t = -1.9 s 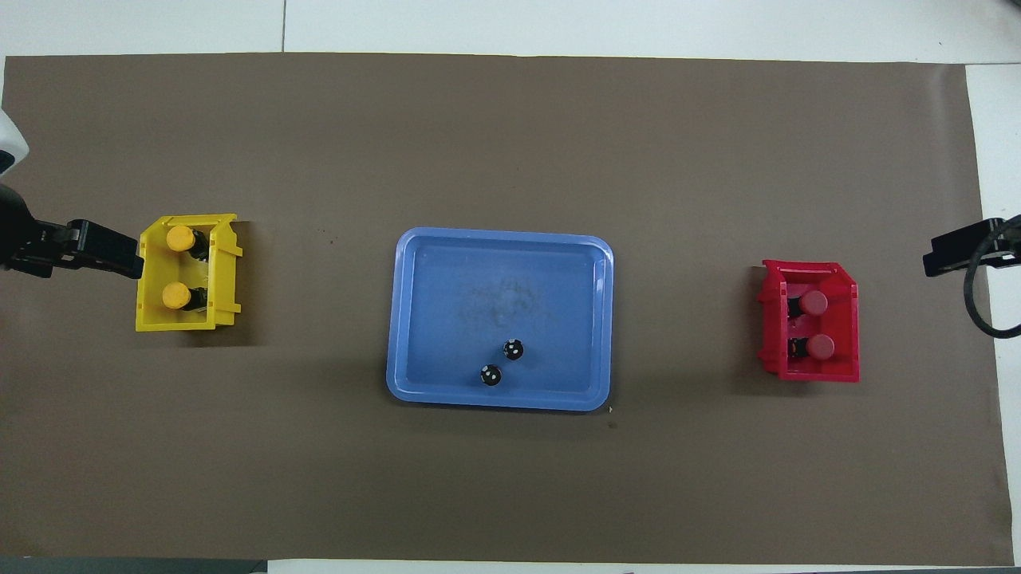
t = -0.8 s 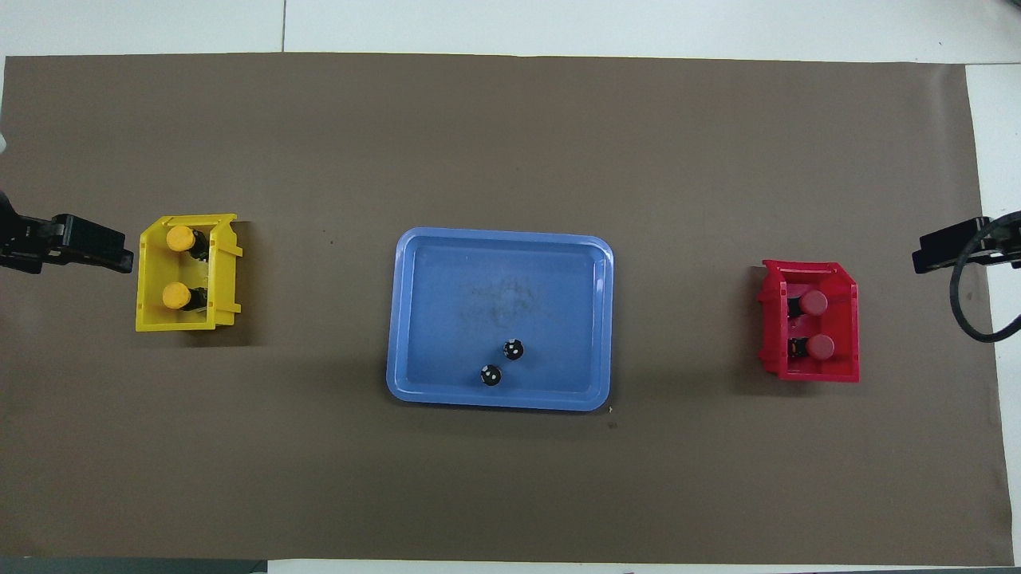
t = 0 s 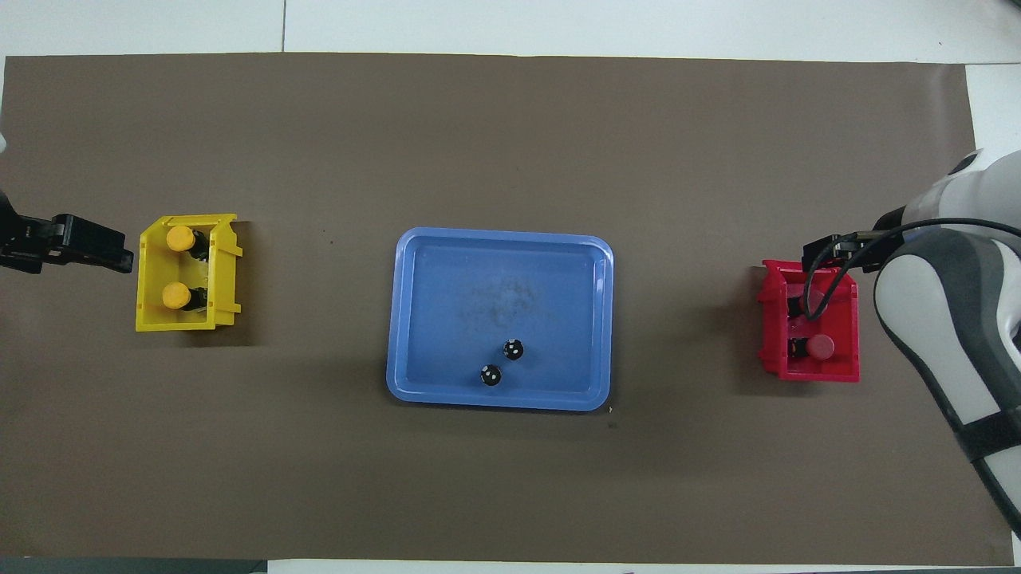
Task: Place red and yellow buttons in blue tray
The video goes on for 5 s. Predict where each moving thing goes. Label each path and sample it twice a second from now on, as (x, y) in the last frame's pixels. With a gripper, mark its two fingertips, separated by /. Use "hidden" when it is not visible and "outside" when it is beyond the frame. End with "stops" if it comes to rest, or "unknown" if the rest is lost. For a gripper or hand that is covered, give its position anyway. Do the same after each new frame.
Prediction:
red button: (809, 303) (809, 303) (809, 303) (809, 303) (810, 276) (680, 254) hidden hidden (512, 284) stops
yellow button: (187, 241) (187, 241) (187, 241) (187, 241) (187, 241) (187, 241) (187, 241) (187, 241) (187, 241) (172, 239) (238, 250)
robot's left gripper: (122, 261)/(36, 263) (122, 261)/(36, 263) (131, 262)/(46, 262) (126, 260)/(40, 267) (130, 267)/(45, 273) (135, 235)/(65, 244) (177, 222)/(132, 227) (192, 231)/(150, 235) (195, 234)/(161, 237) (180, 234)/(153, 236) (321, 234)/(291, 239)
robot's right gripper: (867, 262)/(808, 262) (840, 284)/(795, 285) (838, 293)/(798, 295) (827, 300)/(799, 301) (841, 286)/(814, 289) (726, 228)/(694, 229) (529, 278)/(501, 276) (528, 278)/(501, 276) (547, 259)/(499, 252) (796, 240)/(737, 242) (861, 313)/(815, 319)

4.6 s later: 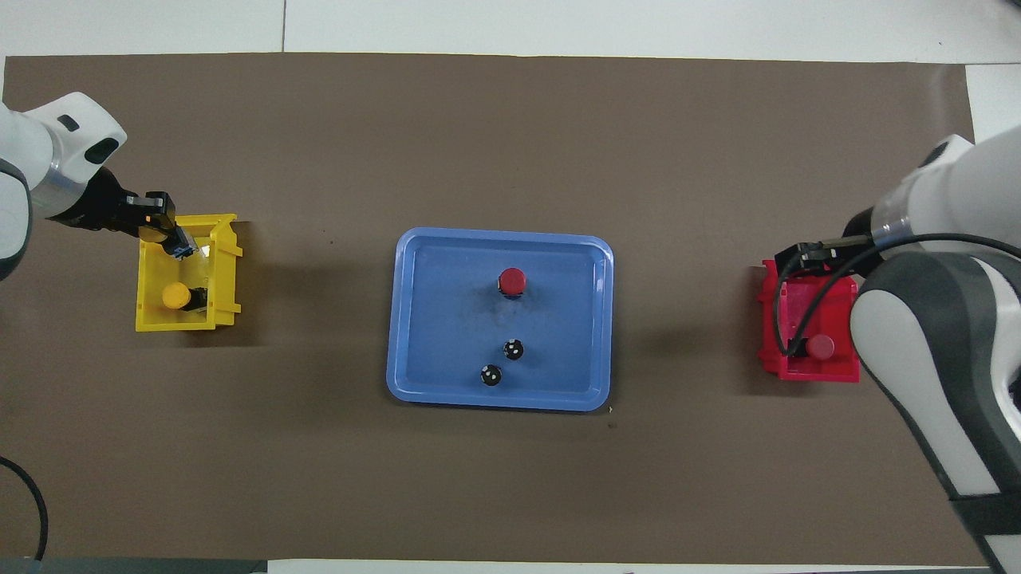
red button: (815, 346) (815, 346) (815, 346) (815, 346) (816, 344) (815, 328) (726, 254) hidden hidden (563, 282) (563, 282)
yellow button: (166, 238) (267, 256) (368, 274) (469, 292) stops
robot's left gripper: (169, 224)/(139, 226) (391, 248)/(362, 255) (459, 267)/(434, 275) (475, 277)/(448, 286) (460, 262)/(406, 280) (308, 249)/(236, 257) (152, 259)/(74, 258) (143, 261)/(64, 259) (114, 257)/(36, 252) (113, 242)/(34, 238) (162, 259)/(96, 256)
robot's right gripper: (845, 270)/(788, 274) (851, 319)/(808, 325) (838, 324)/(800, 331) (835, 333)/(797, 340) (824, 338)/(799, 342) (839, 313)/(813, 319) (701, 246)/(671, 249) (578, 271)/(551, 271) (580, 276)/(554, 275) (647, 250)/(586, 241) (800, 223)/(725, 210)

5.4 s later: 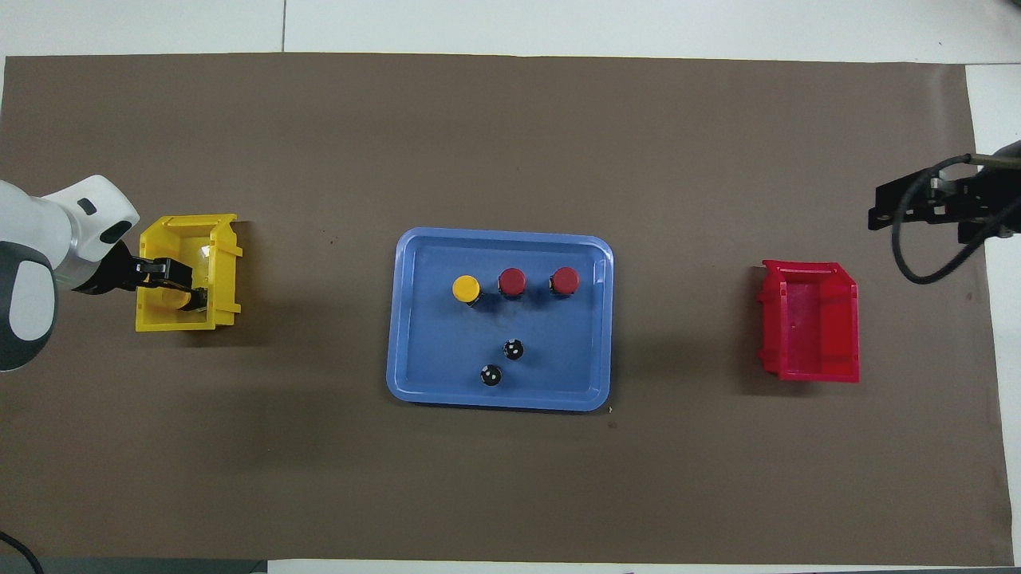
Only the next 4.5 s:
yellow button: (183, 297) (183, 297) (177, 290) (227, 283) (373, 291) (419, 295) stops
robot's left gripper: (184, 282)/(132, 281) (195, 292)/(145, 293) (189, 291)/(162, 292) (228, 251)/(197, 254) (405, 281)/(377, 286) (436, 289)/(410, 294) (435, 286)/(402, 294) (424, 278)/(360, 292) (308, 270)/(235, 277) (152, 274)/(71, 281)
robot's right gripper: (961, 230)/(876, 218) outside/(953, 235) outside/(965, 253) outside/(950, 253) stops

